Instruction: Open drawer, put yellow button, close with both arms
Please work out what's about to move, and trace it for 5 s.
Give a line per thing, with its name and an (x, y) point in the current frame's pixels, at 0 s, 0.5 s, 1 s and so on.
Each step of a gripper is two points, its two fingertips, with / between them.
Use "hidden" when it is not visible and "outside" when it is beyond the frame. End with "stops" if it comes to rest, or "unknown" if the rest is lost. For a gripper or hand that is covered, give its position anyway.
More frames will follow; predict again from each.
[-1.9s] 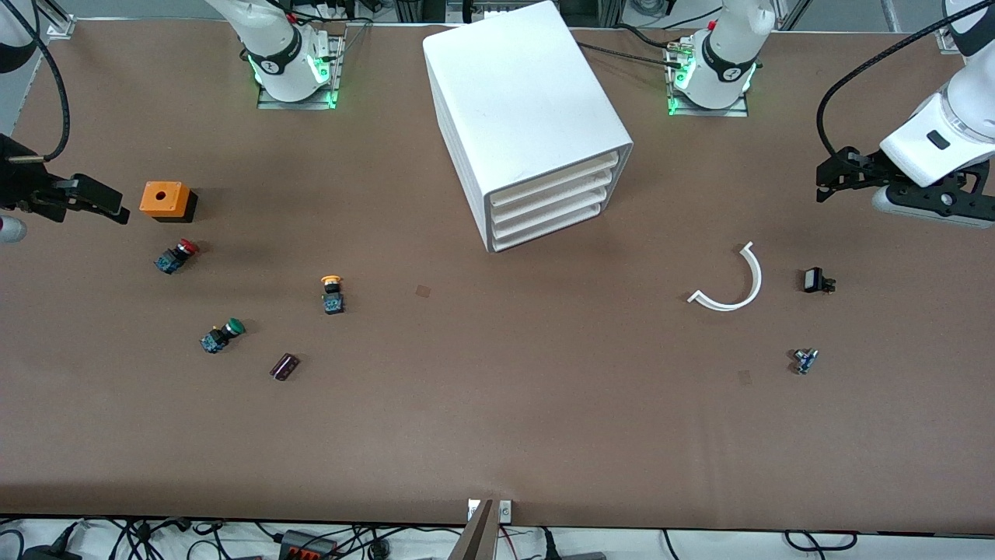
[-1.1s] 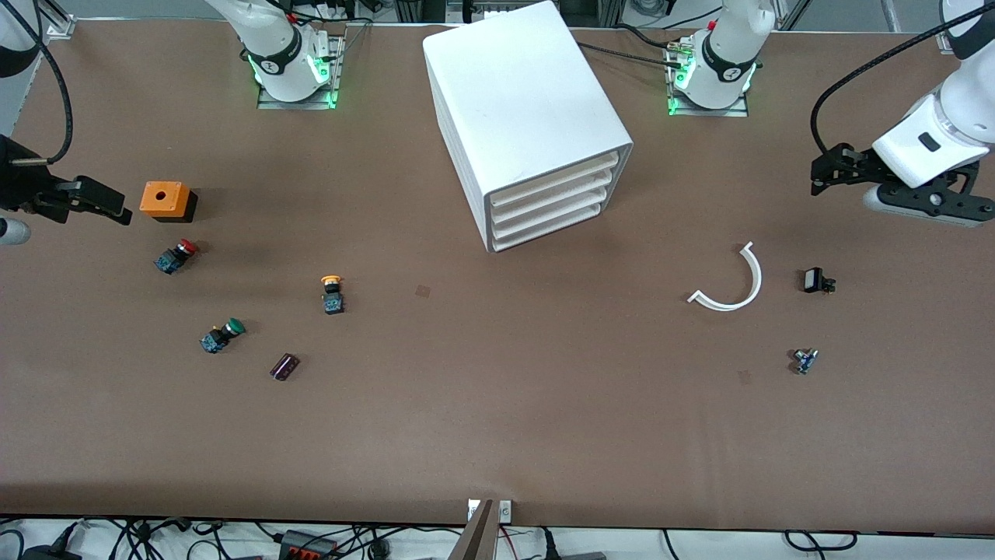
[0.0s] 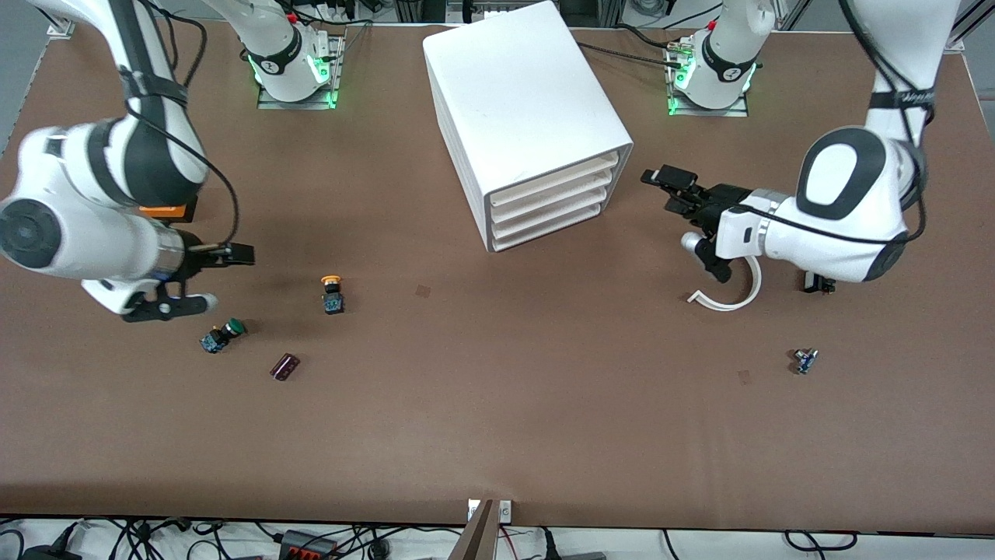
yellow push button: (333, 294) (333, 294) (333, 294) (333, 294) (333, 294) (330, 301) (359, 293) (417, 269) (474, 245) (525, 226) (563, 212)
white drawer: (529, 121) (529, 121) (529, 121) (529, 121) (536, 140) (548, 171) (554, 182) stops
robot's left gripper: (643, 176)/(664, 203) (611, 175)/(615, 192) (587, 167)/(589, 181) (578, 160)/(579, 170) (584, 175)/(585, 178) (604, 218)/(604, 221) (616, 228)/(625, 243) (674, 220)/(711, 233) (751, 243)/(804, 249) (802, 263)/(860, 263) (812, 268)/(870, 267)
robot's right gripper: (200, 265)/(249, 259) (268, 285)/(311, 276) (297, 301)/(338, 291) (309, 298)/(348, 288) (317, 293)/(343, 287) (322, 295)/(339, 291) (307, 319)/(326, 314) (330, 305)/(351, 297) (445, 251)/(466, 241) (523, 224)/(544, 215) (550, 212)/(570, 204)

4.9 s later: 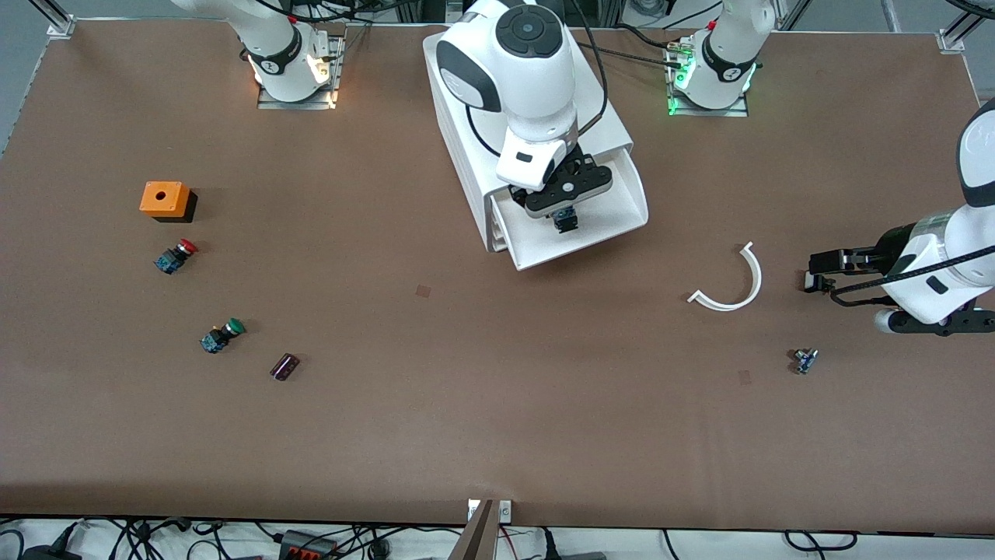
yellow push button: (563, 212) (564, 214) (565, 215) (566, 216) (566, 216) (566, 216) (566, 216) (560, 204) (550, 185) (543, 170) (543, 170)
white drawer: (554, 182) (554, 182) (554, 182) (554, 182) (554, 182) (554, 182) (554, 182) (547, 168) (538, 145) (530, 126) (530, 126)
robot's left gripper: (811, 268)/(869, 267) (813, 269)/(870, 267) (811, 269)/(869, 267) (810, 268)/(867, 268) (764, 275)/(817, 276) (657, 272)/(706, 267) (577, 263)/(622, 254) (558, 245)/(602, 236) (541, 213)/(584, 205) stops
robot's right gripper: (547, 214)/(567, 207) (552, 211)/(571, 204) (550, 215)/(569, 208) (531, 212)/(579, 197) (445, 257)/(500, 251) (276, 311)/(332, 320) (227, 302)/(283, 315) (128, 279)/(183, 295) (36, 253)/(98, 260) (39, 244)/(102, 249) (55, 231)/(115, 236)

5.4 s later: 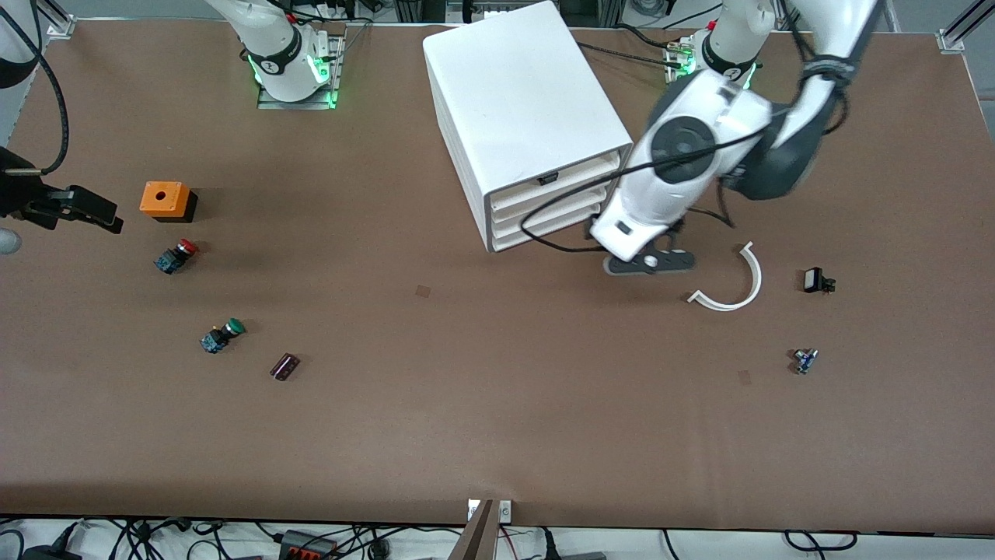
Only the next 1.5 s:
robot's left gripper: (604, 239)/(654, 237) (737, 263)/(793, 271) (824, 219)/(888, 228) (819, 210)/(881, 219)

